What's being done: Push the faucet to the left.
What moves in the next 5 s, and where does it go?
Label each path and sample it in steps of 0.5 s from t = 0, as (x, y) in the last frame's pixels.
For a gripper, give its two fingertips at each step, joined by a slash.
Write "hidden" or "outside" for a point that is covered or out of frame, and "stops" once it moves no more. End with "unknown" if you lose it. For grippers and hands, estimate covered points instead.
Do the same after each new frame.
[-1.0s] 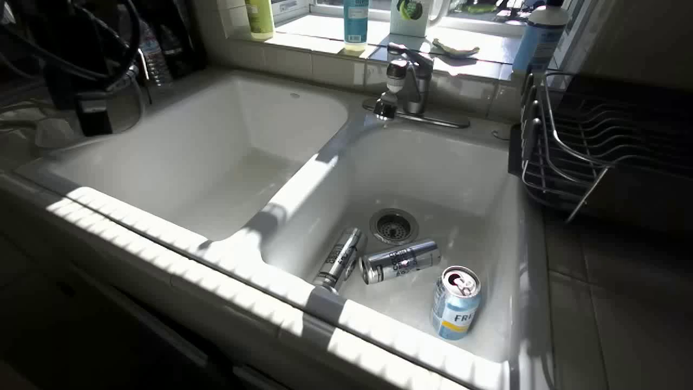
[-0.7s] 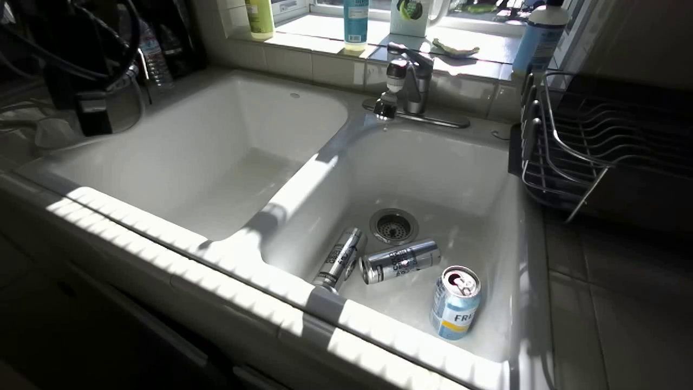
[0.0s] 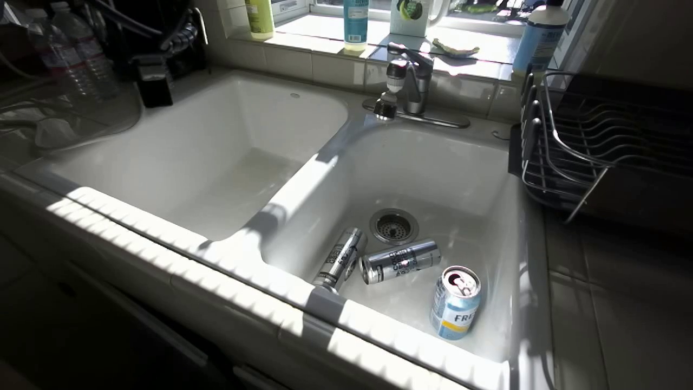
chrome faucet spout: (395, 89) (395, 89) (395, 89) (395, 89) (395, 89) (395, 89) (395, 89) (395, 89) (394, 89) (390, 88) (380, 83)
black robot gripper: (123, 79)/(158, 104) (222, 43)/(266, 61) (281, 49)/(343, 63) (315, 58)/(382, 73) (349, 68)/(420, 83) (355, 68)/(423, 83) (359, 70)/(419, 90) (356, 71)/(417, 90) (352, 66)/(409, 85) (347, 63)/(399, 83) (335, 61)/(383, 82)

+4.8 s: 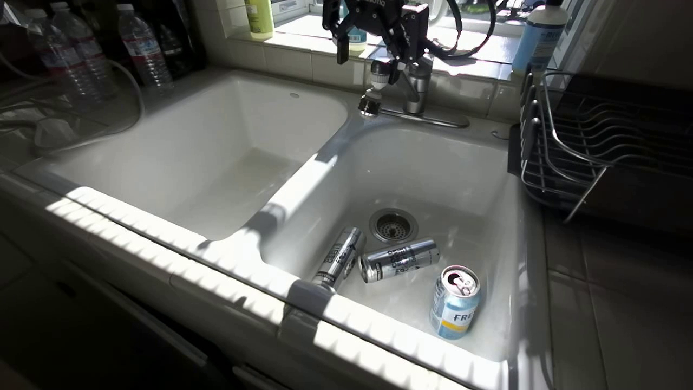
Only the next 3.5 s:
chrome faucet spout: (386, 86) (373, 80) (363, 73) (356, 68) stops
black robot gripper: (341, 62)/(392, 83) (326, 60)/(369, 80) (310, 56)/(349, 74) (299, 51)/(335, 68) (294, 48)/(329, 65) outside outside outside

